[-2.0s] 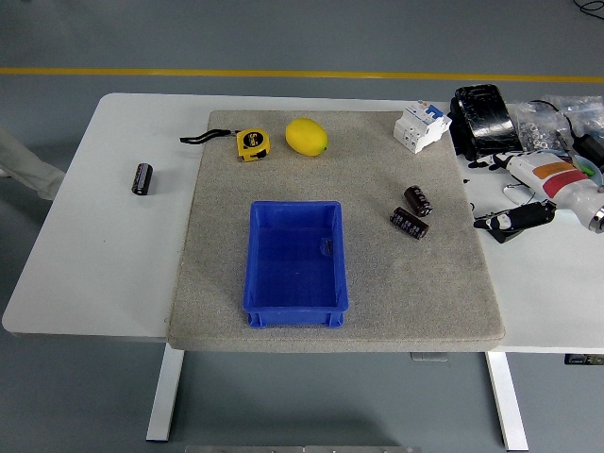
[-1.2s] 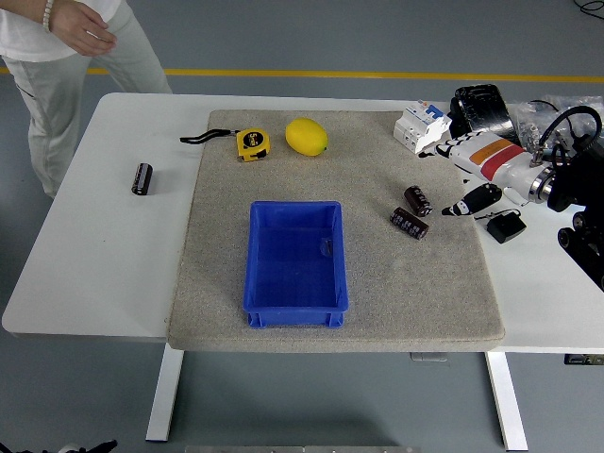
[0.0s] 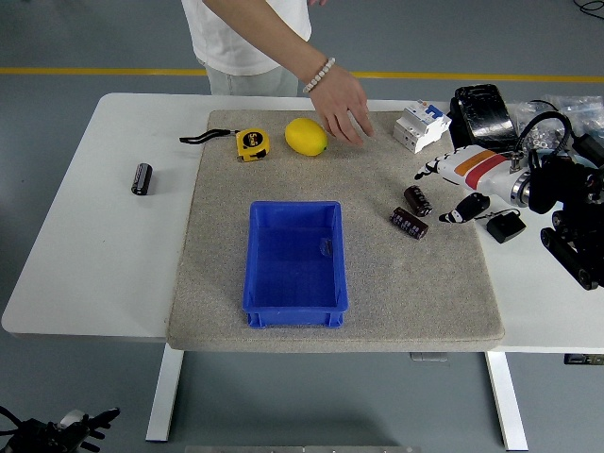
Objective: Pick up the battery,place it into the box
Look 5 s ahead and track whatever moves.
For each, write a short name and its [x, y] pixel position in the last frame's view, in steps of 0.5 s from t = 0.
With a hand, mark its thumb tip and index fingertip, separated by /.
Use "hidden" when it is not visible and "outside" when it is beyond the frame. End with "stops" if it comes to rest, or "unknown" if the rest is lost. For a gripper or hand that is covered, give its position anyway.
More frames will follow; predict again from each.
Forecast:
short black cylindrical battery: [418, 201] [421, 201] [422, 210] [422, 210] [422, 210] [428, 213] [438, 214] [443, 214] [443, 218] [438, 222] [436, 222]
right robot hand: [439, 219]/[414, 177] [436, 216]/[413, 178] [438, 219]/[417, 182] [431, 222]/[412, 187] [428, 226]/[407, 193] [428, 234]/[409, 202] [428, 233]/[422, 214] [429, 227]/[426, 214] [433, 230]/[427, 215] [435, 243]/[410, 212] [447, 246]/[412, 208]
left robot hand: [86, 415]/[119, 411] [85, 419]/[118, 414] [84, 425]/[117, 420] [82, 428]/[116, 424] [87, 417]/[120, 412] [89, 411]/[122, 408] [90, 411]/[123, 408] [88, 413]/[122, 410] [87, 419]/[120, 414] [81, 428]/[115, 425] [78, 430]/[112, 427]
human hand with bead bracelet on the left: [369, 113]/[372, 135] [400, 155]/[407, 181] [403, 172]/[410, 197] [310, 46]/[313, 58] [188, 19]/[189, 28] [165, 36]/[166, 52] outside outside outside outside outside
human hand on the right: [311, 2]/[322, 5] outside outside [329, 8]/[330, 18] [336, 32]/[343, 42] [307, 16]/[312, 23] outside outside outside outside outside

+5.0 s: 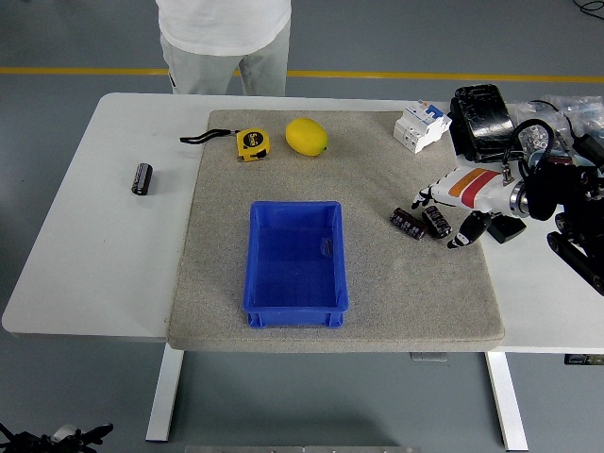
short black cylindrical battery: [436, 222] [436, 222] [443, 218] [444, 218] [445, 217] [437, 211] [391, 198] [319, 218] [290, 250] [303, 281] [296, 290]
right robot hand: [447, 246]/[412, 208] [440, 238]/[409, 203] [446, 234]/[426, 209] [448, 233]/[430, 210] [450, 233]/[432, 211] [443, 226]/[423, 205] [400, 214]/[376, 192] [331, 234]/[303, 213] [306, 261]/[257, 227] [317, 248]/[259, 185] [385, 230]/[339, 191]
left robot hand: [78, 430]/[112, 427] [82, 425]/[115, 421] [85, 420]/[119, 416] [86, 419]/[119, 416] [86, 420]/[119, 417] [84, 425]/[117, 422] [79, 432]/[113, 429] stops

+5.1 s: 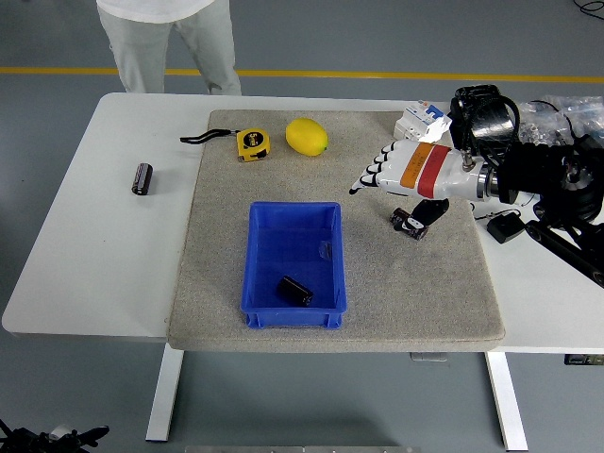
short black cylindrical battery: [295, 292] [287, 299] stops
long black cylindrical battery: [409, 224] [409, 224] [409, 224] [409, 224] [409, 224] [409, 224] [410, 225] [415, 228] [414, 225] [387, 211] [334, 225]
right robot hand: [394, 227]/[350, 192] [426, 238]/[385, 205] [436, 232]/[393, 197] [427, 235]/[385, 201] [425, 237]/[383, 204] [427, 241]/[386, 209] [429, 243]/[390, 213] [428, 244]/[394, 219] [427, 241]/[394, 215] [400, 228]/[365, 200] [350, 241]/[310, 214]
left robot hand: [75, 431]/[109, 428] [77, 429]/[111, 427] [81, 420]/[114, 419] [83, 416]/[116, 415] [83, 412]/[117, 411] [86, 407]/[119, 406] [88, 404]/[121, 404] [86, 407]/[120, 407] [85, 411]/[119, 411] [81, 420]/[115, 419] [78, 426]/[112, 425]

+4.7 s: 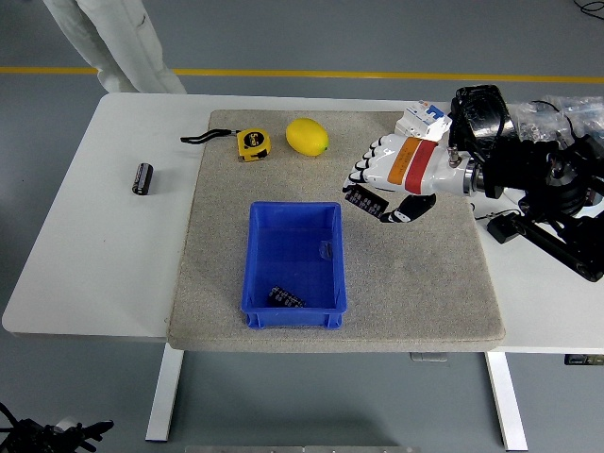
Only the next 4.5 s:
short black cylindrical battery: [286, 299] [286, 299] [287, 299] [297, 283] [312, 256] [313, 254] stops
long black cylindrical battery: [366, 201] [306, 245] [273, 278] [276, 292] [277, 286] [278, 278] [276, 291] [277, 281] [277, 284] [277, 293]
right robot hand: [379, 218]/[343, 190] [325, 261]/[281, 236] [297, 290]/[240, 259] [312, 281]/[249, 230] [360, 215]/[323, 151] [456, 125]/[455, 75] [546, 96]/[557, 75] [586, 121]/[590, 106] [586, 142]/[590, 129] [581, 144]/[587, 133]
left robot hand: [79, 424]/[113, 423] [77, 427]/[111, 426] [75, 433]/[109, 430] [76, 441]/[110, 433] [77, 445]/[112, 434] outside outside outside outside outside

